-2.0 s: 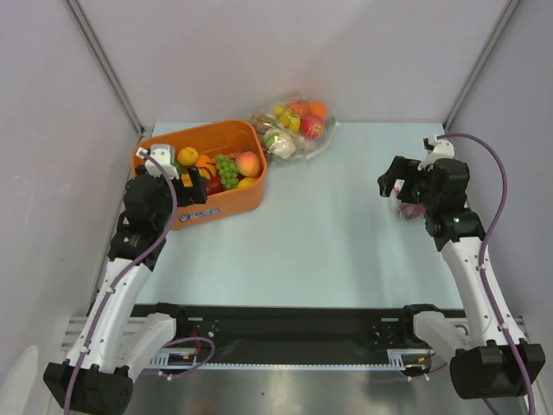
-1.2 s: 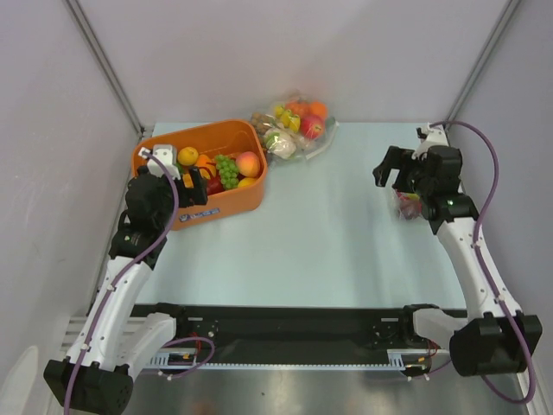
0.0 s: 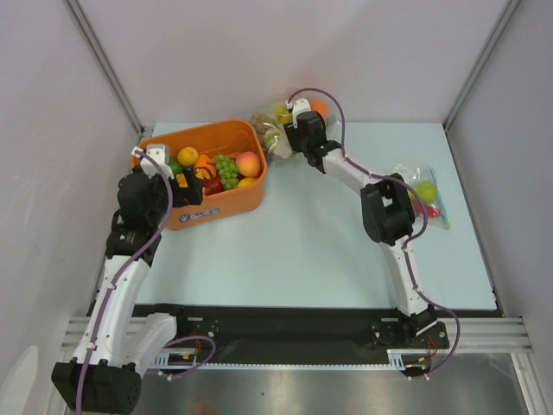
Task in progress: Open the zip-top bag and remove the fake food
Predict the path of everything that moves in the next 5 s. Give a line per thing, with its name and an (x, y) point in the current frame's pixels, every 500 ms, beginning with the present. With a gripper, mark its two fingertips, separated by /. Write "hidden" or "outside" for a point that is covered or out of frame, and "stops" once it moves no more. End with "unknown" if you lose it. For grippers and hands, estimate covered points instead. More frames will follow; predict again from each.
clear polka-dot zip-top bag of fake food: (304, 124) (304, 130) (321, 165) (327, 183) (332, 187) (333, 192) (330, 209) (316, 208) (304, 230) (314, 219) (314, 231)
red fake apple: hidden hidden (323, 178) (323, 194) (320, 197) (325, 198) (329, 202) (310, 194) hidden (310, 201) (308, 208)
robot's left gripper: (170, 180)/(201, 180) (176, 179)/(206, 181) (196, 180)/(226, 187) (268, 202)/(293, 222) (302, 217)/(327, 236) (320, 231)/(320, 231) (324, 221)/(324, 221) (318, 207)/(318, 207) (318, 207)/(318, 207) (318, 209)/(318, 209) (319, 214)/(319, 214)
robot's right gripper: (297, 140)/(310, 135) (297, 148)/(297, 148) (308, 170)/(308, 170) (320, 176)/(320, 176) (328, 172)/(328, 172) (329, 174)/(329, 174) (338, 181)/(354, 183) (343, 215)/(359, 201) (321, 244)/(334, 225) (321, 238)/(338, 220) (321, 234)/(331, 223)

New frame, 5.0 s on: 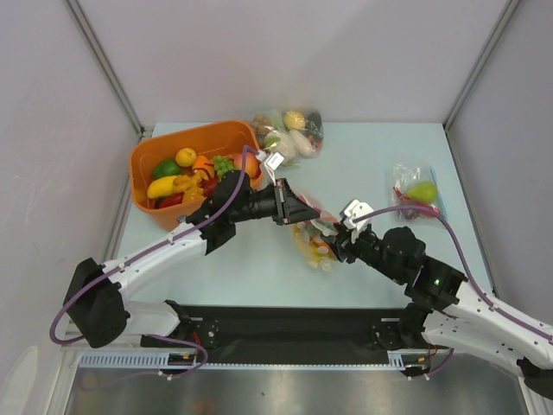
clear polka-dot zip-top bag of fake food: (314, 232) (312, 246) (310, 257) (311, 264) (310, 267) (313, 269) stops
red fake apple: (308, 208) (303, 219) (298, 230) (300, 235) hidden (300, 244) (296, 251) (294, 250) stops
robot's left gripper: (319, 215)/(319, 215) (310, 213)/(320, 218) (296, 203)/(307, 225) (308, 216)/(317, 240) (320, 234)/(320, 234) (318, 232)/(318, 232) (316, 242)/(316, 242) (316, 240)/(316, 240) (313, 229)/(317, 252) (321, 226)/(324, 243) (323, 237)/(323, 237)
robot's right gripper: (321, 234)/(329, 225) (322, 235)/(322, 235) (315, 243)/(315, 243) (316, 248)/(316, 248) (318, 251)/(318, 251) (327, 249)/(332, 238) (323, 239)/(330, 227) (315, 246)/(320, 236) (318, 241)/(318, 241) stops

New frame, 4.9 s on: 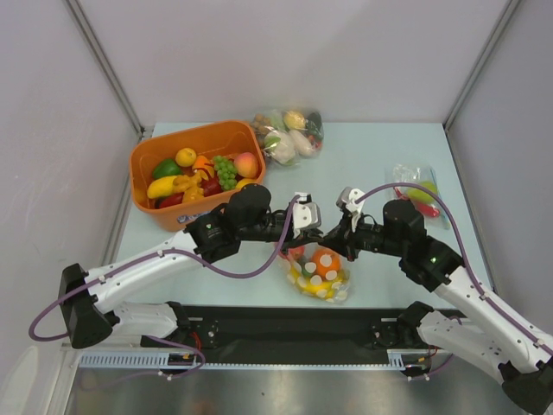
clear polka-dot zip-top bag of fake food: (316, 271) (321, 265) (315, 251) (310, 231) (310, 226) stops
red fake apple: (292, 247) (296, 245) (291, 255) (296, 242) (300, 236) (305, 231) (305, 231) (305, 231) (305, 231) (305, 232) (305, 236)
robot's left gripper: (323, 237)/(323, 237) (321, 235)/(321, 235) (307, 235)/(307, 235) (288, 239)/(288, 239) (286, 239)/(286, 239) (293, 239)/(293, 239) (294, 237)/(294, 237) (295, 237)/(295, 237) (295, 236)/(295, 237) (279, 202)/(291, 211) (289, 203)/(301, 207)
robot's right gripper: (318, 241)/(318, 241) (324, 234)/(324, 234) (328, 221)/(328, 221) (328, 195)/(328, 195) (330, 180)/(330, 180) (337, 170)/(347, 169) (320, 184)/(332, 183) (296, 200)/(307, 197) (305, 205)/(306, 205) (313, 204)/(313, 204) (317, 210)/(317, 210)

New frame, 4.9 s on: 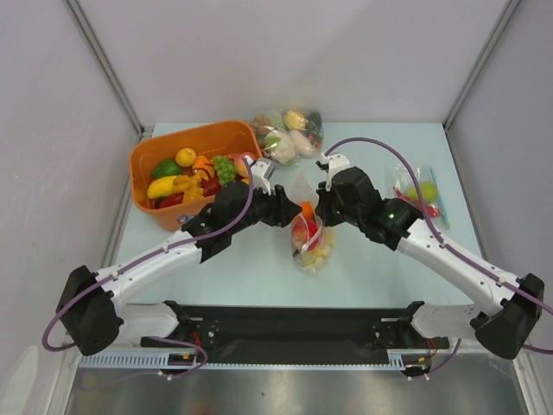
clear polka-dot zip-top bag of fake food: (312, 225) (313, 227) (319, 220) (322, 221) (319, 227) (321, 228) (324, 230) (327, 235) (330, 238) stops
red fake apple: (305, 235) (308, 239) (317, 231) (324, 232) (312, 240) (312, 242) (316, 246) (323, 253) (327, 255) (331, 255) (333, 256)
robot's left gripper: (288, 203)/(301, 207) (298, 206)/(299, 207) (303, 199)/(303, 199) (297, 200)/(297, 200) (281, 202)/(291, 209) (312, 217)/(319, 228) (315, 225)/(322, 237) (319, 239)/(327, 250) (320, 242)/(332, 253) (324, 241)/(340, 253) (322, 244)/(341, 257)
robot's right gripper: (317, 210)/(317, 210) (319, 210)/(319, 210) (349, 195)/(349, 195) (359, 189)/(359, 189) (337, 207)/(337, 207) (332, 208)/(332, 208) (335, 209)/(335, 209) (333, 215)/(333, 215) (335, 218)/(335, 218) (339, 218)/(339, 218) (340, 220)/(340, 220)

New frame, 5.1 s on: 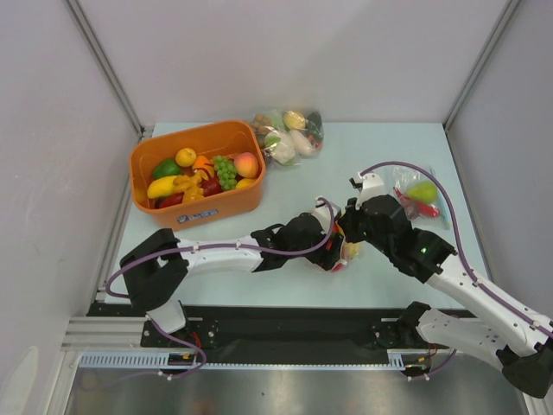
red fake apple: (333, 257) (331, 258) (329, 248) (325, 240) (295, 207) (238, 150) (221, 133) (235, 150) stops
robot's left gripper: (322, 244)/(341, 258) (325, 248)/(336, 256) (324, 236)/(336, 245) (314, 233)/(326, 242) (289, 201)/(301, 209) (218, 142)/(234, 143) (213, 123)/(228, 122) (217, 126)/(237, 126) (217, 127)/(238, 128) (273, 150)/(293, 161) (315, 201)/(323, 220)

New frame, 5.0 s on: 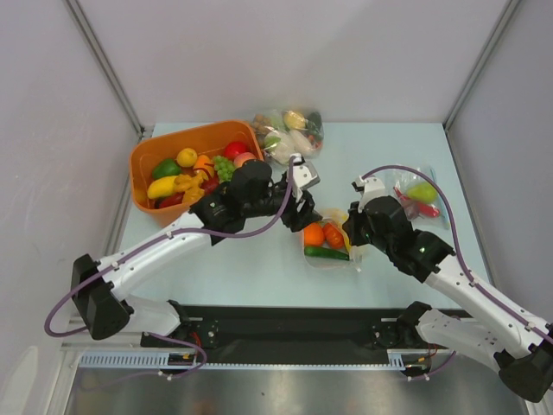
robot's left gripper: (313, 199)/(322, 218) (324, 238)/(328, 255) (321, 249)/(325, 266) (330, 258)/(332, 277) (329, 253)/(332, 268) (336, 247)/(339, 263) (329, 242)/(333, 256) (320, 252)/(325, 266) (328, 254)/(332, 268) (327, 253)/(331, 269) (325, 260)/(327, 268)
robot's right gripper: (344, 225)/(344, 225) (344, 225)/(344, 225) (342, 231)/(342, 231) (341, 231)/(341, 231) (347, 232)/(347, 232) (347, 232)/(347, 232) (348, 232)/(348, 232) (349, 237)/(349, 237) stops

